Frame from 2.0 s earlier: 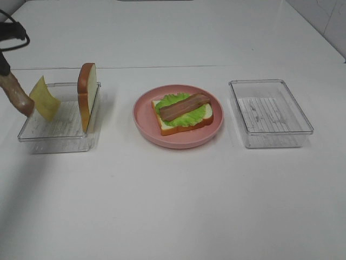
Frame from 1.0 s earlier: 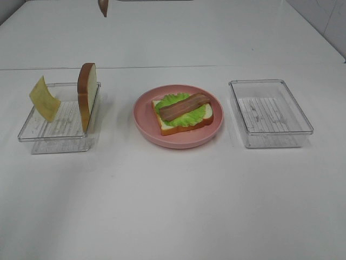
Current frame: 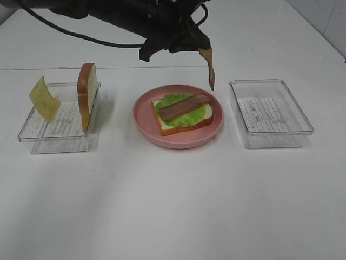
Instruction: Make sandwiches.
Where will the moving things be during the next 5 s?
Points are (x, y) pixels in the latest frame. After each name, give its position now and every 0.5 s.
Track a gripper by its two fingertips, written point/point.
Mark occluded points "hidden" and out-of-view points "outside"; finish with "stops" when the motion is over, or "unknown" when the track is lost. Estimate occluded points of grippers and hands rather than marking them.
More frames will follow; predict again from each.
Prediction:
bacon strip: (209, 66) (200, 88) (191, 110) (185, 105) (180, 107) stops
black robot gripper: (205, 49)/(209, 47) (190, 73)/(194, 71) (175, 97)/(178, 96) (170, 93)/(174, 92) (153, 90)/(188, 85) (138, 43)/(184, 44) outside outside (0, 53)/(25, 50) (0, 79)/(37, 75) (3, 93)/(49, 88)

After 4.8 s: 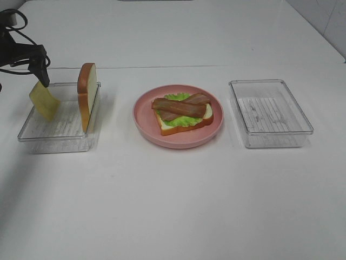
yellow cheese slice: (44, 99) (44, 99) (44, 99) (44, 99) (43, 95) (43, 32) (106, 11) (174, 25) (200, 72) (196, 104) (190, 110)
black robot gripper: (1, 91)/(47, 87) (6, 95)/(52, 89) (13, 93)/(48, 88) (36, 94)/(40, 93) (35, 89)/(39, 88) (23, 32)/(27, 31) outside (167, 16)/(171, 14) (194, 68)/(198, 66) (187, 98)/(191, 97) (182, 103)/(187, 102)

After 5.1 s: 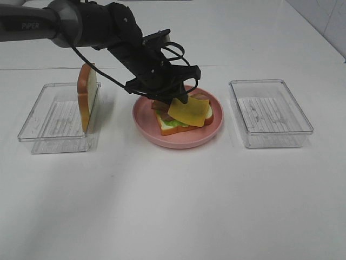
white bread slice: (87, 97) (87, 97) (87, 97) (87, 97) (87, 97) (87, 97) (87, 97) (86, 95) (91, 77) (106, 42) (141, 40)
black robot gripper: (182, 103)/(186, 102) (157, 77)/(199, 76) (112, 36)/(160, 38) (74, 15)/(126, 18) (61, 49)/(112, 57) (64, 72)/(114, 81) (69, 90)/(111, 98) (75, 93)/(100, 98) (82, 73)/(96, 77) (93, 36)/(108, 38) (128, 37)/(143, 36)

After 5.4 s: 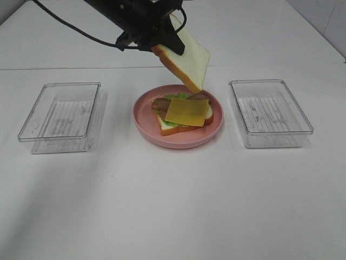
white bread slice: (182, 55) (182, 83) (180, 98) (174, 102) (171, 105) stops
black robot gripper: (169, 58)/(182, 54) (170, 86)/(183, 82) (165, 98)/(183, 93) (143, 88)/(185, 78) (120, 62)/(163, 58) outside outside outside outside outside outside

